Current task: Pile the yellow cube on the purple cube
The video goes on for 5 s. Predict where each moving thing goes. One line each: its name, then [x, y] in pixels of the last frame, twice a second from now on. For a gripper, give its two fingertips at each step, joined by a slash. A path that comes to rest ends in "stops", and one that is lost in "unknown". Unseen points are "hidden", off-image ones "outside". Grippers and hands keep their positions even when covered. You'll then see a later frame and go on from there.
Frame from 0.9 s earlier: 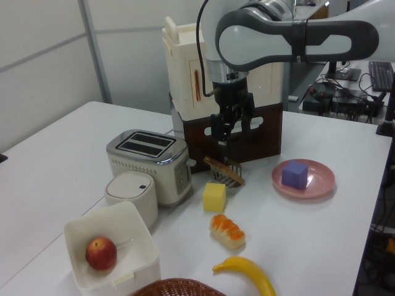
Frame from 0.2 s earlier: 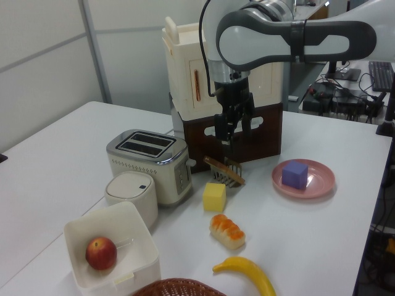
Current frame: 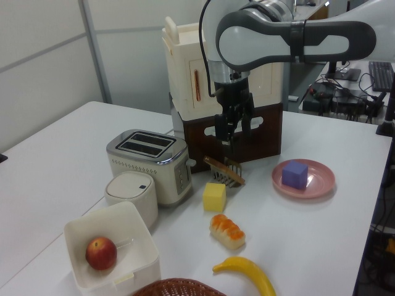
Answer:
yellow cube: [214, 197] [214, 197] [214, 197] [214, 197] [214, 197] [214, 197] [214, 198] [213, 199] [214, 189] [231, 162] [262, 141]
gripper: [246, 135]/[230, 151] [238, 139]/[229, 155] [228, 153]/[220, 170] [221, 172]/[213, 189] [219, 182]/[212, 200] [218, 184]/[210, 201] [217, 183]/[209, 201] [215, 188]/[210, 199] [214, 182]/[209, 192] [228, 151]/[223, 160] [268, 124]/[265, 130]

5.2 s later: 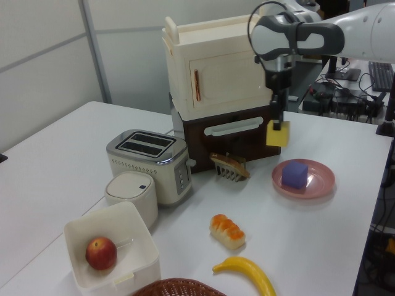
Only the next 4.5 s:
yellow cube: [278, 133] [295, 143] [301, 158] [301, 156] [297, 156] stops
gripper: [281, 124]/[278, 129] [298, 135]/[296, 141] [302, 148]/[301, 156] [302, 146]/[301, 154] [299, 145]/[297, 153] [299, 141]/[295, 155] [296, 133]/[291, 147] [283, 120]/[271, 134] [260, 128]/[246, 147] [250, 138]/[237, 158]

